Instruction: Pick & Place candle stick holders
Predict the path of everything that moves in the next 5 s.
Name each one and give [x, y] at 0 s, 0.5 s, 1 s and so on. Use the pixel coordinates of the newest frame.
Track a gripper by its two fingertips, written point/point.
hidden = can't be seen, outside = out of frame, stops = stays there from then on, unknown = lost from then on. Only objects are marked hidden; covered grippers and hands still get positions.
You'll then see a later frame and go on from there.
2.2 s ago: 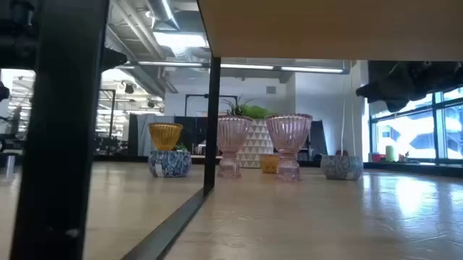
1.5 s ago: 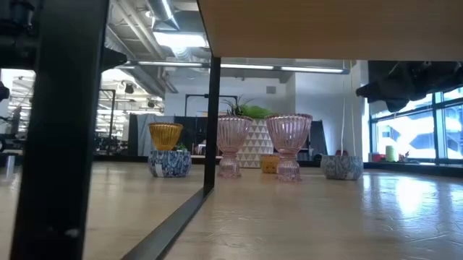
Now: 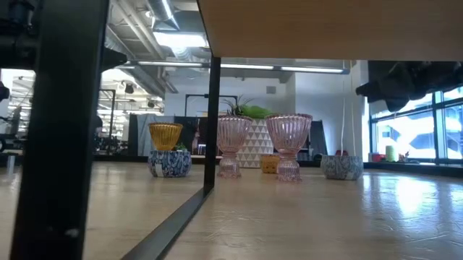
robot's left gripper: [126, 59]/[126, 59] [126, 59]/[126, 59] [126, 36]/[126, 36] [114, 13]/[114, 13] outside outside [150, 0]/outside [161, 20]/[160, 11] [162, 15]/[160, 7] [162, 16]/[160, 7] [162, 18]/[161, 10]
robot's right gripper: [355, 86]/[355, 86] [355, 88]/[355, 88] [352, 47]/[352, 47] outside outside outside [356, 9]/[354, 14] outside/[321, 24] [326, 78]/[340, 93] [342, 120]/[358, 127] [304, 126]/[320, 134]

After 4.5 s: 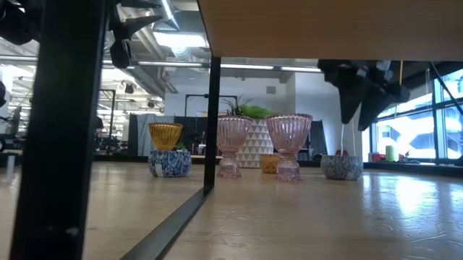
robot's left gripper: [162, 16]/[160, 7] [162, 18]/[161, 10] [165, 24]/[164, 17] [169, 30]/[168, 24] stops
robot's right gripper: [342, 120]/[358, 127] [304, 126]/[320, 134] [286, 139]/[303, 147] [272, 137]/[284, 143] [278, 140]/[290, 145] [279, 156]/[293, 162] [269, 143]/[282, 149] [280, 148]/[290, 151] [276, 147]/[286, 151] [277, 156]/[287, 159] [282, 157]/[285, 158]

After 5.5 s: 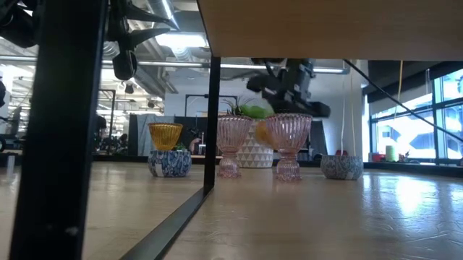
robot's left gripper: [168, 28]/[168, 22] [168, 28]/[168, 22] [169, 30]/[168, 24] [164, 33]/[164, 26] [168, 21]/[168, 13] [190, 29]/[192, 21] outside stops
robot's right gripper: [277, 133]/[277, 133] [302, 64]/[302, 64] outside outside outside outside outside outside outside outside outside

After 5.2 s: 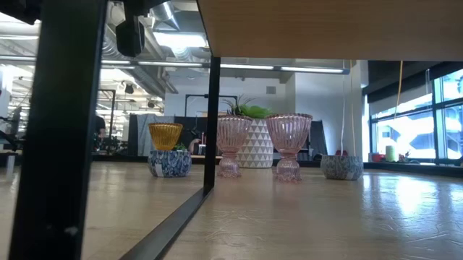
robot's right gripper: outside outside outside outside outside outside outside/[343, 2] [324, 39]/[333, 44] [336, 101]/[345, 102] [320, 81]/[326, 90] [361, 78]/[369, 89]

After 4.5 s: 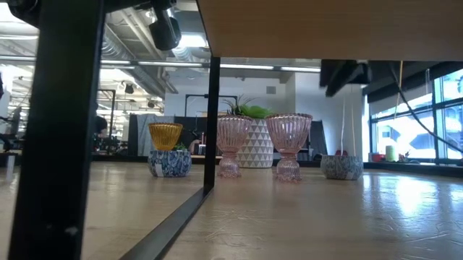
robot's left gripper: outside outside outside [135, 44]/[134, 43] [118, 63]/[117, 54] [130, 59]/[131, 51] [135, 58]/[136, 52] [136, 58]/[137, 52] outside outside outside
robot's right gripper: [320, 81]/[326, 90] [361, 78]/[369, 89] [370, 104]/[388, 119] [366, 102]/[383, 118] [322, 73]/[336, 95] [321, 82]/[335, 102] [303, 95]/[317, 114] [299, 101]/[314, 120] [252, 19]/[260, 44] outside outside

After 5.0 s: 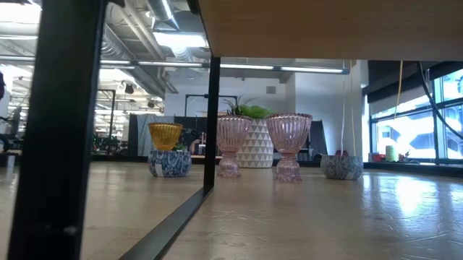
pink ribbed glass candle holder: [289, 145] [289, 145] [289, 145] [289, 145] [289, 145] [289, 145] [289, 145] [289, 145] [289, 145] [290, 130] [293, 105]
robot's left gripper: outside outside outside outside [207, 14]/[207, 14] [206, 13]/[206, 12] [204, 11]/[204, 11] [204, 12]/[204, 11] [205, 15]/[205, 15] stops
robot's right gripper: outside outside outside outside [264, 29]/[275, 53] [296, 84]/[313, 99] [294, 111]/[312, 124] [288, 112]/[305, 123] [289, 118]/[303, 127] [293, 126]/[303, 132] [293, 120]/[297, 123]

